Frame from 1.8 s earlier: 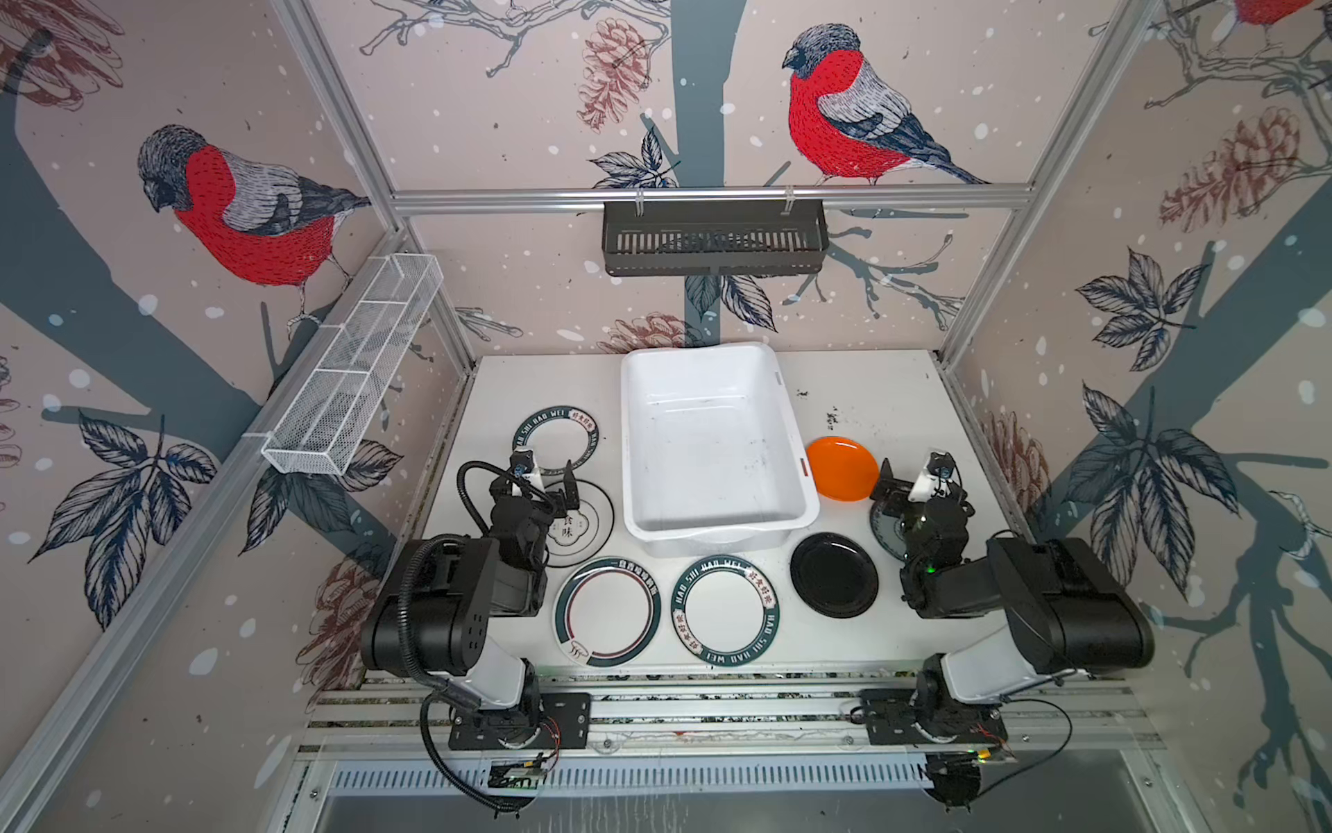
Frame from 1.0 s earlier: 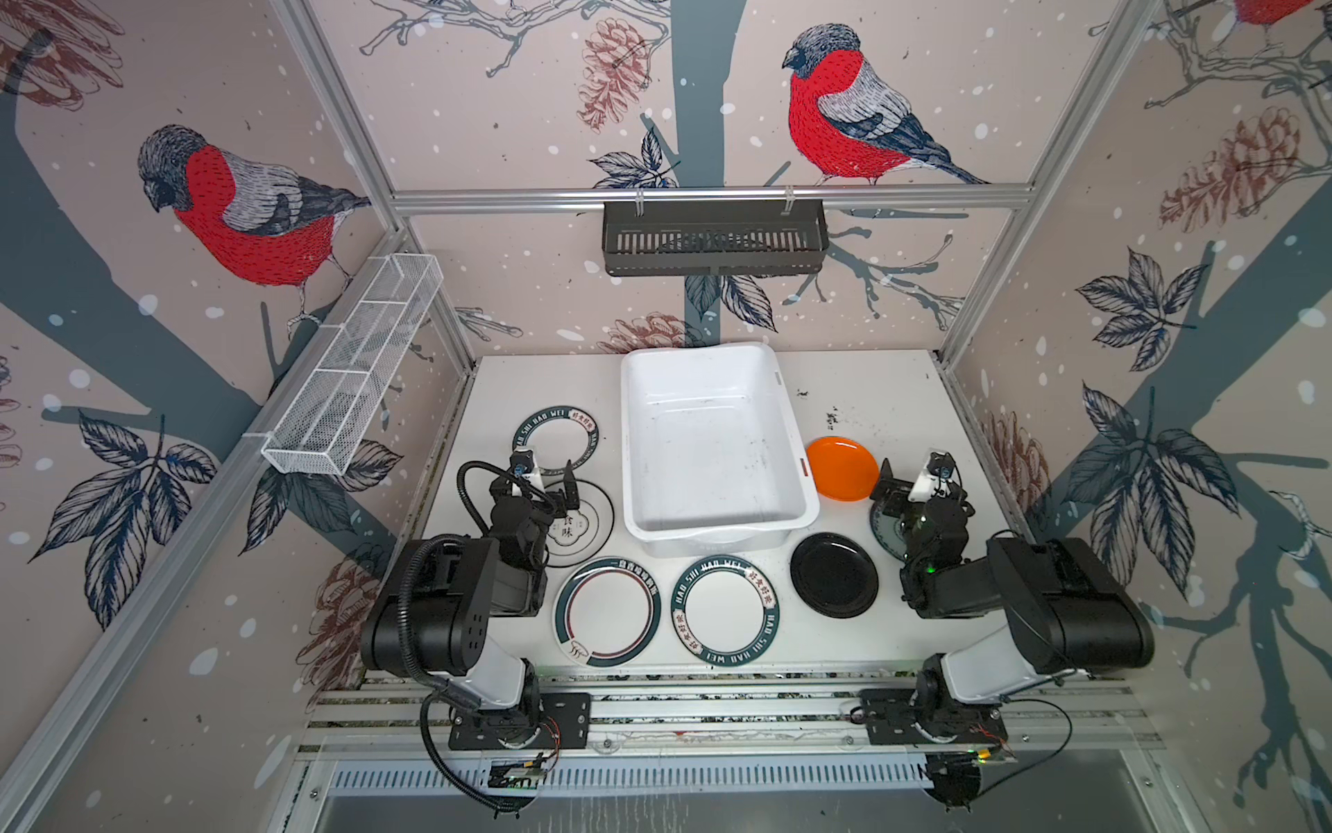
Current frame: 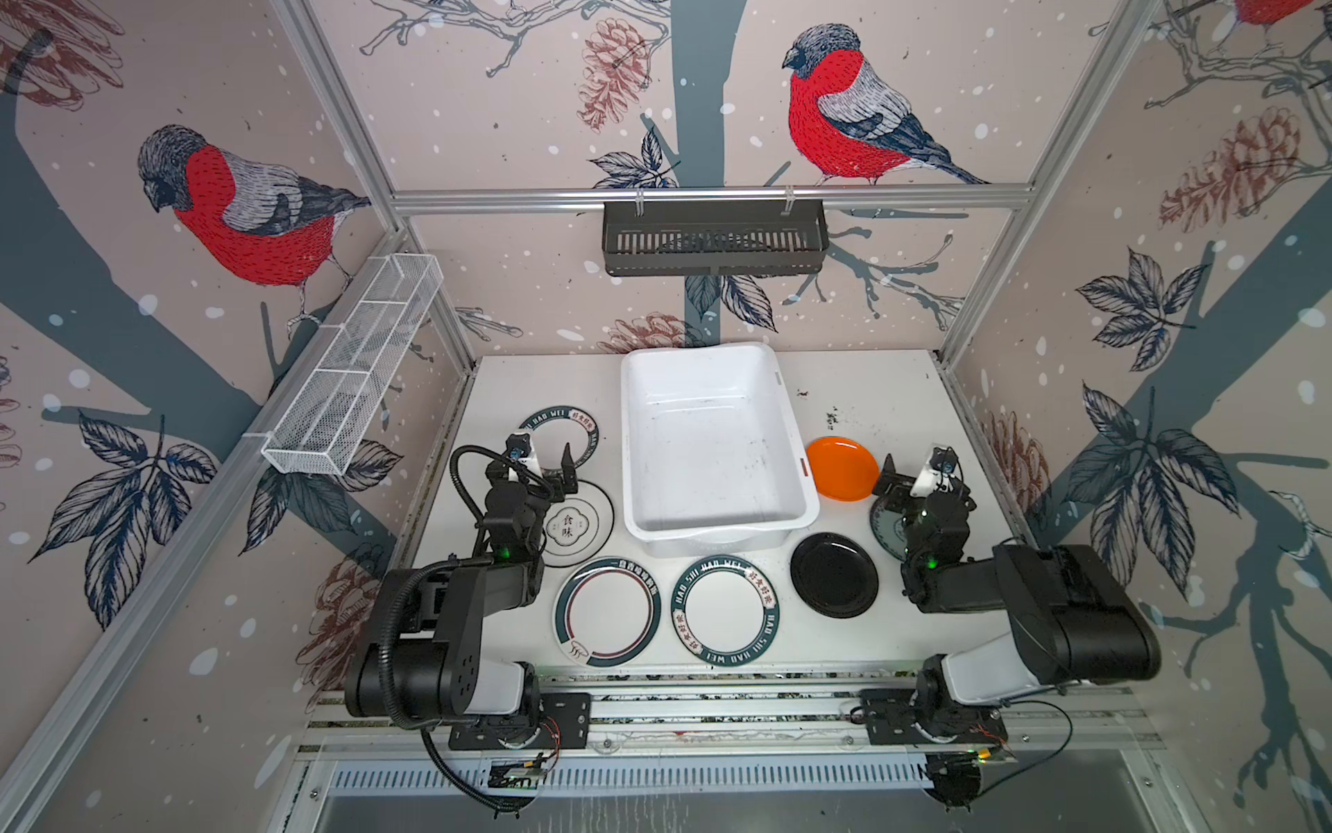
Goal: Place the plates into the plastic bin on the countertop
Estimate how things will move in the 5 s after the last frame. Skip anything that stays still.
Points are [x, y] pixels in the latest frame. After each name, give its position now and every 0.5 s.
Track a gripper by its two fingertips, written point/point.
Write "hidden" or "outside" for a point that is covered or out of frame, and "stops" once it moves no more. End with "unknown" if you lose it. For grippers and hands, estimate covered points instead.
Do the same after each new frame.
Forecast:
orange plate: [841, 469] [841, 469] [841, 469] [841, 469] [841, 469] [841, 469] [835, 466] [830, 464] [828, 464] [836, 451] [854, 412]
robot's left gripper: [514, 447]/[566, 445] [531, 418]/[581, 427] [551, 413]/[597, 433] [558, 414]/[602, 437] [573, 420]/[615, 444] [574, 418]/[616, 441] [576, 418]/[618, 442] [577, 418]/[618, 442] [575, 414]/[617, 438] stops
robot's right gripper: [891, 457]/[943, 469] [913, 409]/[960, 431] [894, 415]/[922, 434] [880, 430]/[904, 448] [871, 451]/[893, 466] [860, 463]/[875, 474] [857, 466]/[866, 473] [855, 470]/[861, 474] [858, 473]/[861, 475] [863, 467]/[864, 468] [887, 427]/[888, 428]

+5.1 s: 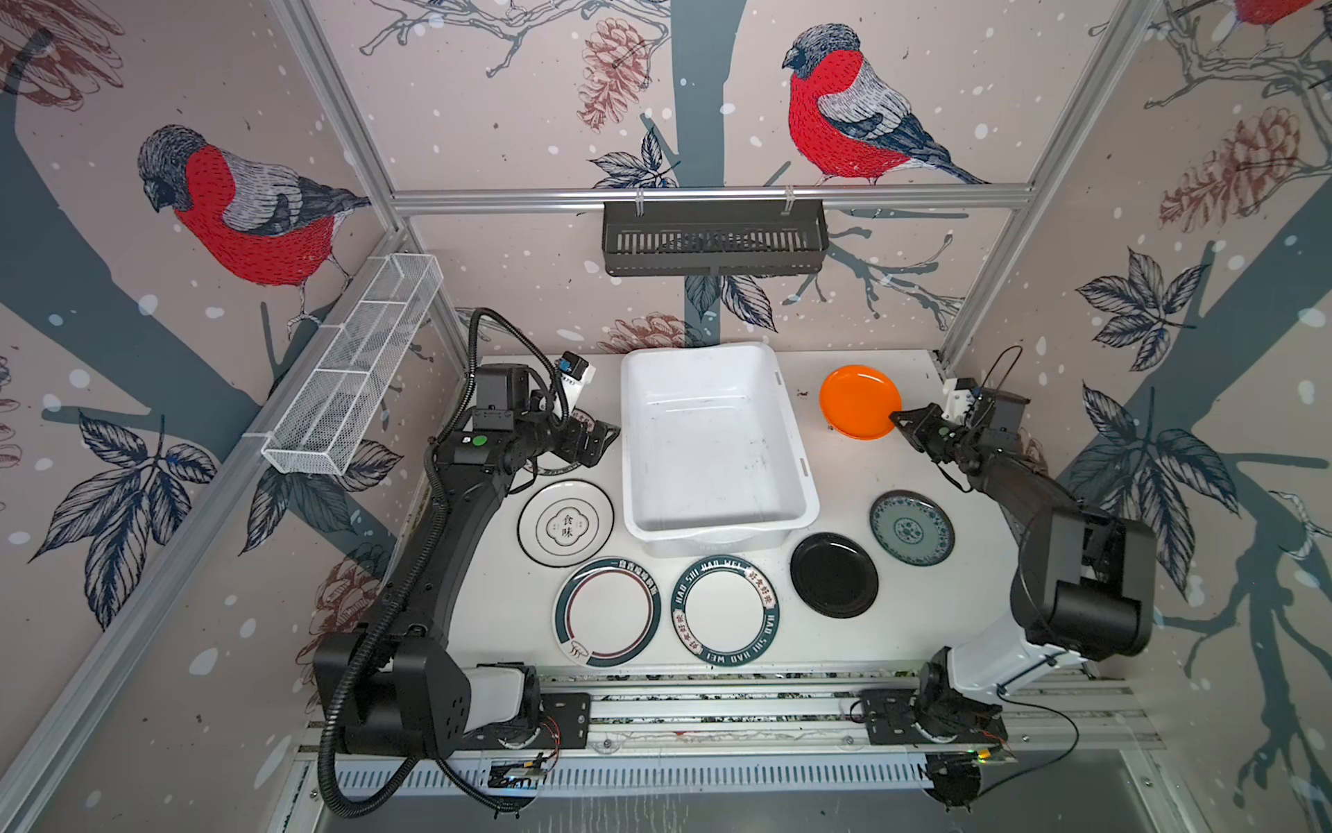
orange plate: [860, 400] [802, 389] [745, 379] [689, 371] [678, 406] [676, 414] [676, 419] stops
robot's left gripper: [575, 407]/[617, 430] [574, 403]/[617, 427] [561, 390]/[607, 411] [536, 382]/[588, 395] [542, 383]/[592, 397] [546, 383]/[595, 398] [549, 385]/[597, 401] stops
robot's right gripper: [892, 416]/[893, 417] [863, 369]/[864, 370] [772, 349]/[774, 350] [722, 367]/[723, 368] [708, 400]/[710, 401] [705, 409]/[707, 410] [703, 413]/[705, 413] [702, 417]/[704, 418] [702, 422]/[709, 424] [705, 400]/[719, 403] [736, 369]/[757, 372]

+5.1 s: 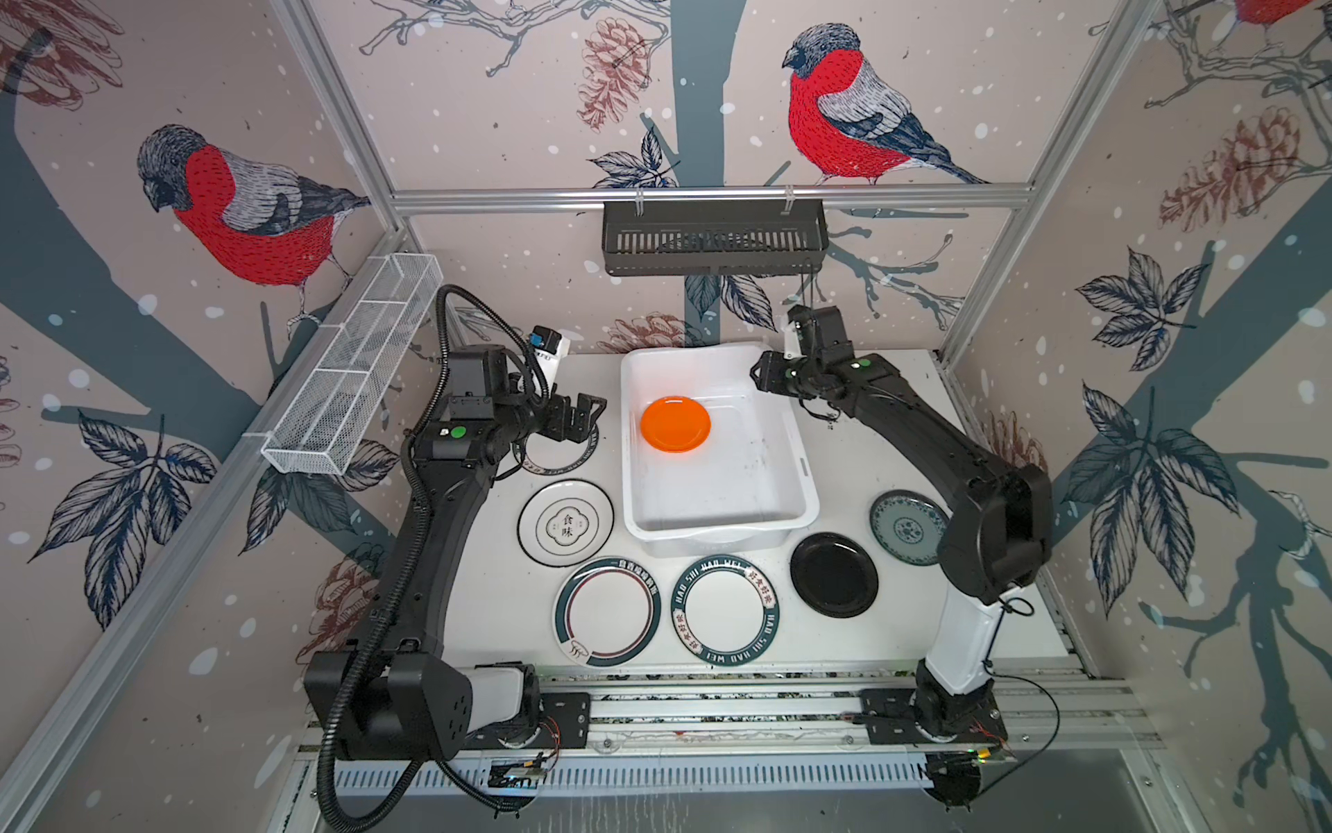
teal patterned plate: [912, 527] [912, 527] [912, 527] [912, 527] [912, 527] [906, 522] [895, 513] [891, 508] [897, 502] [908, 478] [893, 422]
robot's right gripper: [753, 373]/[774, 377] [885, 443]/[909, 460] [971, 495]/[990, 523] [960, 537]/[975, 563] [944, 544]/[955, 565] [932, 538]/[938, 552] [922, 533]/[925, 542] [917, 532]/[919, 537] [919, 533]/[920, 535] [935, 506]/[936, 508] [921, 448]/[922, 450]

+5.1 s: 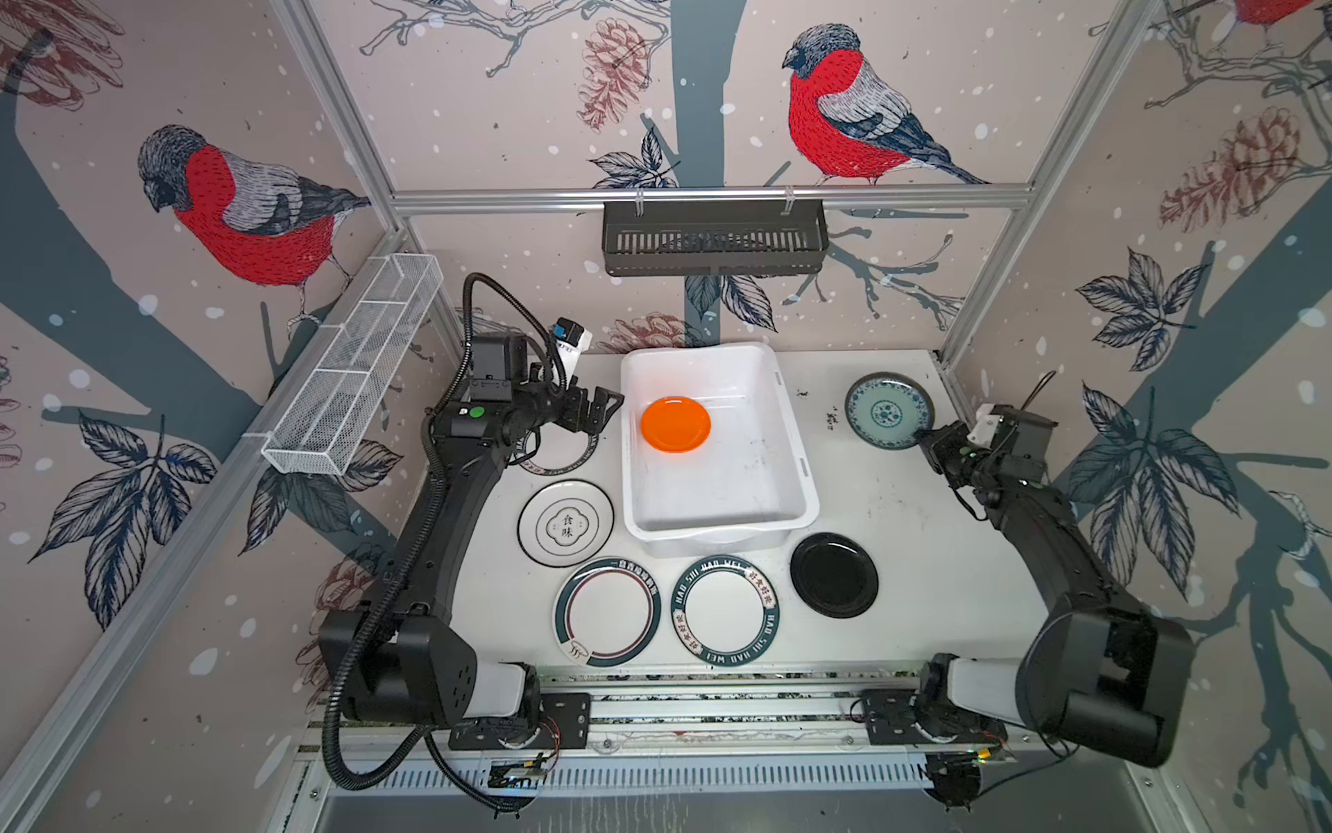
teal patterned plate: [889, 410] [841, 350] [780, 371] [719, 392] [682, 410] [681, 421] stops
robot's right gripper: [918, 434]/[919, 436] [871, 369]/[872, 371] [793, 371]/[794, 372] [734, 392]/[736, 393] [713, 413]/[714, 414] [708, 424]/[710, 425] [706, 426]/[709, 427] [701, 422]/[711, 426] [706, 423]/[720, 428] [701, 425]/[712, 429] [693, 422]/[705, 428]

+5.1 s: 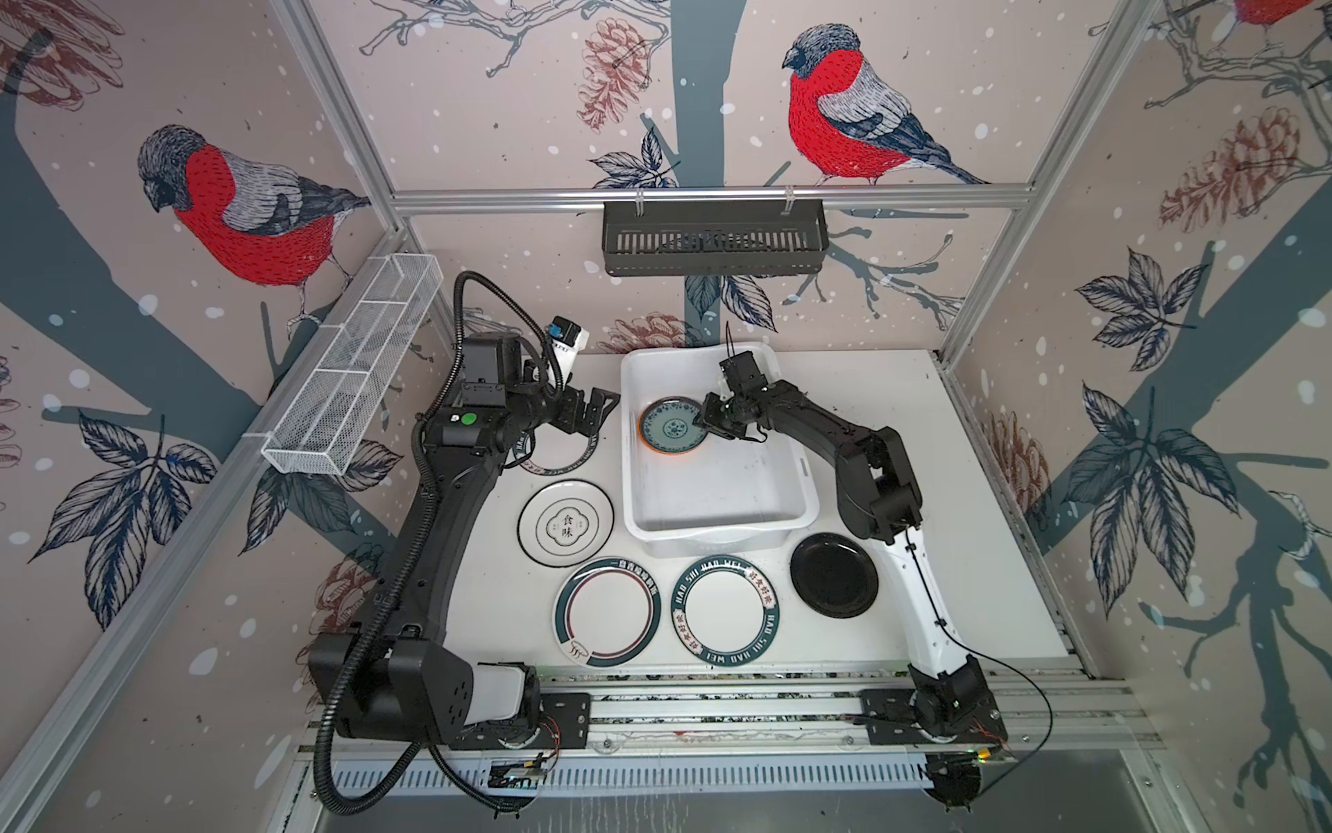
black plate: [835, 575] [835, 575] [835, 575] [835, 575] [835, 575] [833, 575] [830, 572] [824, 566] [830, 558] [845, 541] [871, 511]
robot's right gripper: [693, 422]/[706, 428] [702, 393]/[719, 399] [739, 387]/[757, 391] [864, 450]/[883, 461] [878, 544]/[896, 561] [867, 587]/[881, 604] [856, 582]/[865, 595] [852, 579]/[858, 588] [855, 581]/[857, 585] [865, 572]/[867, 574] [901, 533]/[902, 535]

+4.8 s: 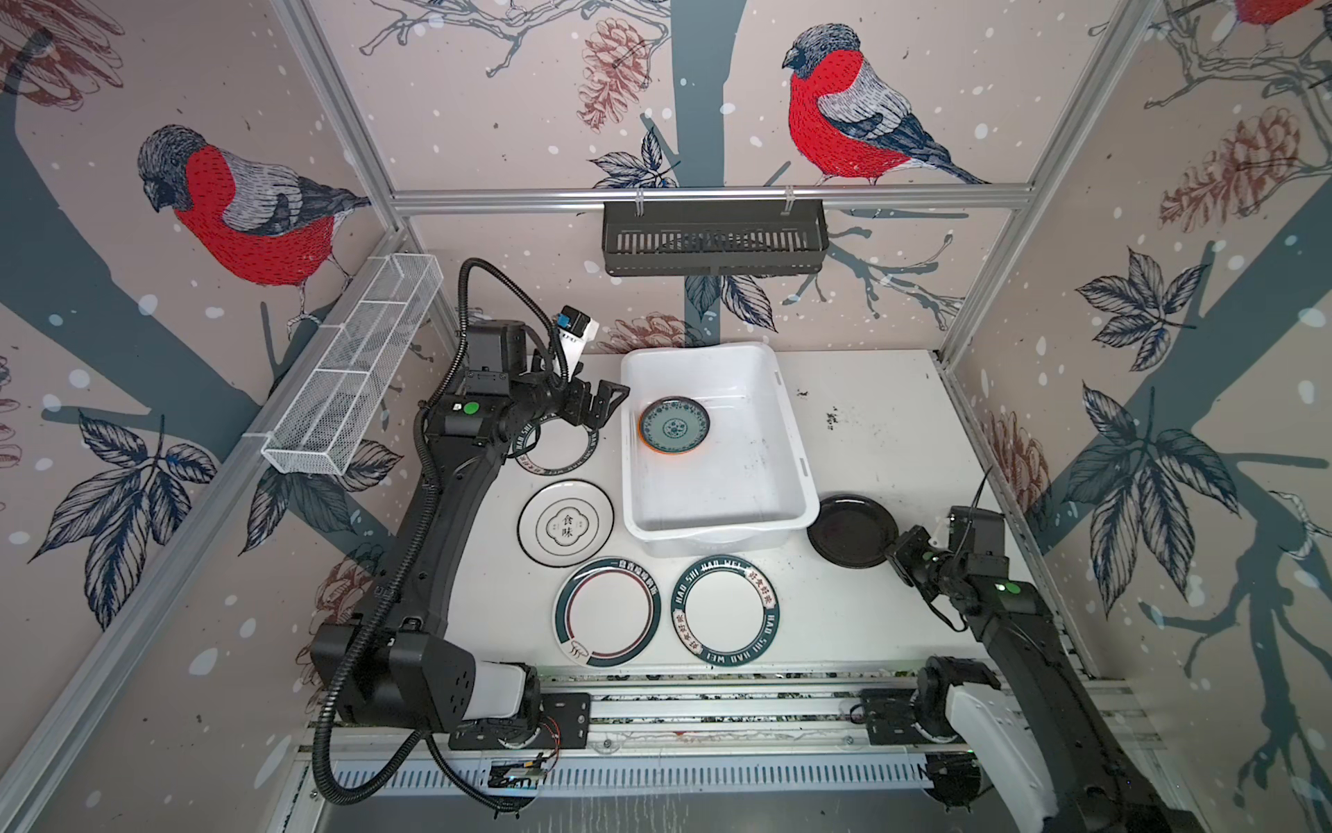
black plate: [853, 531] [897, 481] [880, 427] [789, 396] [721, 395] [691, 408] [680, 414] [677, 418] stops
robot's right gripper: [884, 546]/[885, 548] [930, 499]/[932, 501] [915, 440]/[917, 442] [819, 393]/[821, 395] [737, 391]/[739, 392] [712, 401]/[714, 401] [707, 407]/[709, 408] [705, 414]/[706, 415] stops

